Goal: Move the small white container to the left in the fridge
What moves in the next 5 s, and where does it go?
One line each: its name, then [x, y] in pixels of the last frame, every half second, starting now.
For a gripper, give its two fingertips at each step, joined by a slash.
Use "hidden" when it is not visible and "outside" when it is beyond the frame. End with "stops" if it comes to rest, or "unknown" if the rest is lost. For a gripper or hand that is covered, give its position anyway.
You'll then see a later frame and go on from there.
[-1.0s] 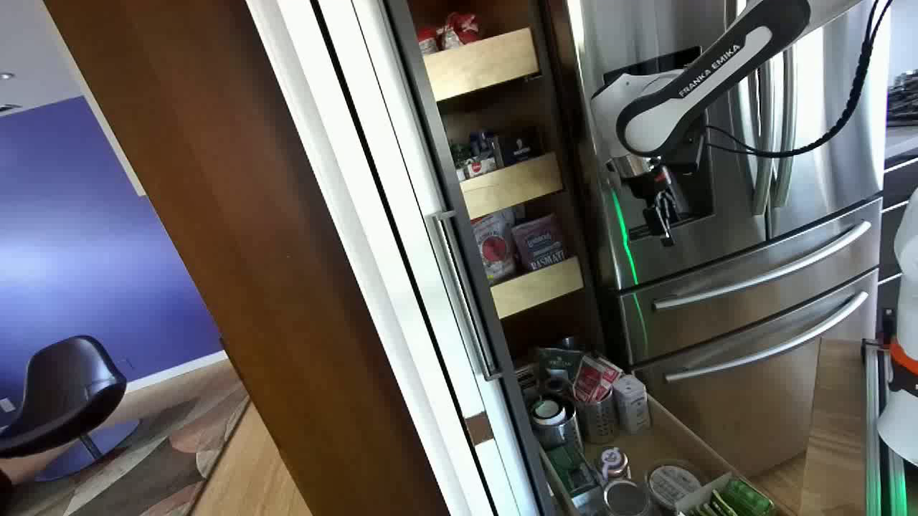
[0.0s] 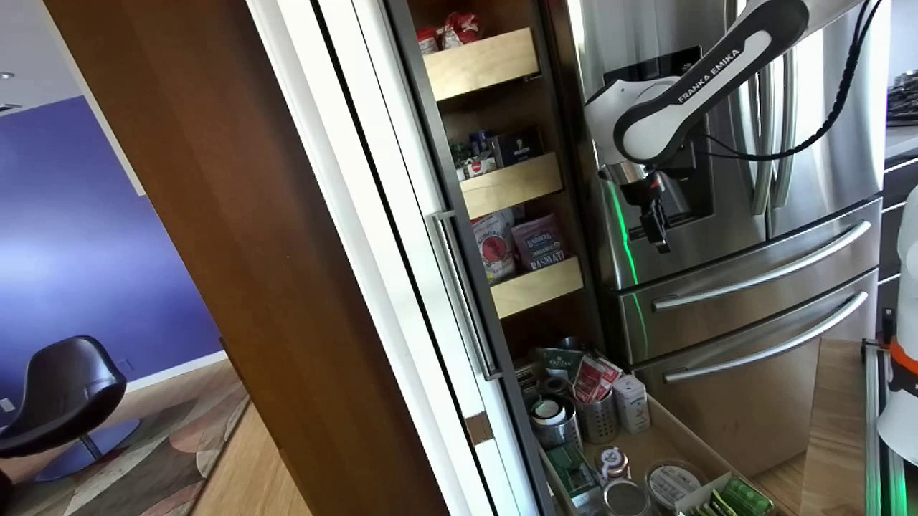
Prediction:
gripper: [666, 228]/[666, 250] [649, 288]/[662, 310] [649, 327]/[663, 349] [645, 328]/[659, 350] [635, 336]/[650, 357] [639, 356]/[655, 375] [638, 362]/[656, 381] [628, 367]/[647, 386] [624, 373]/[643, 393] [621, 378]/[641, 398] [623, 381]/[637, 398]

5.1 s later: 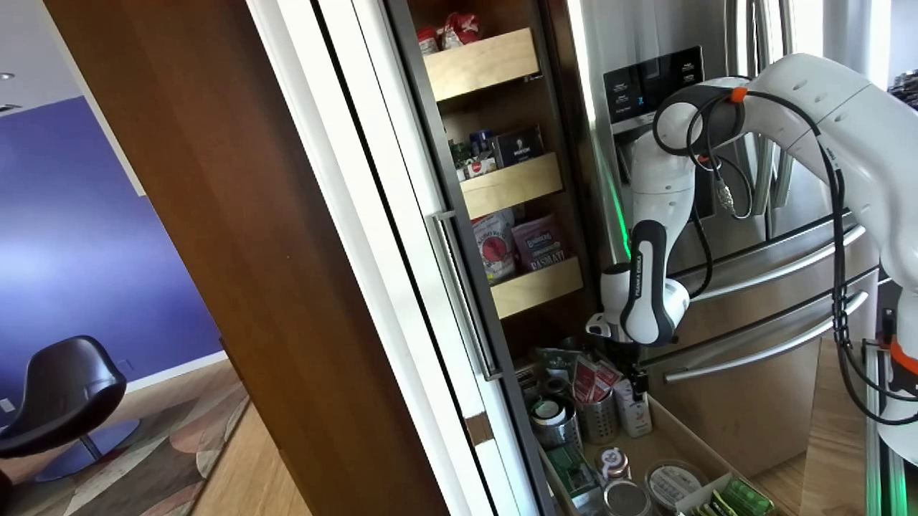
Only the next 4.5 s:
small white container: [633, 407] [642, 424] [628, 426] [614, 430] [600, 434] [595, 442] stops
gripper: [623, 382]/[637, 398] [632, 397]/[646, 413] [618, 396]/[633, 414] [599, 399]/[613, 418] [591, 405]/[603, 425] [589, 413]/[599, 434] [585, 416]/[594, 438] [583, 413]/[595, 441] [598, 407]/[610, 435] [609, 376]/[620, 404]

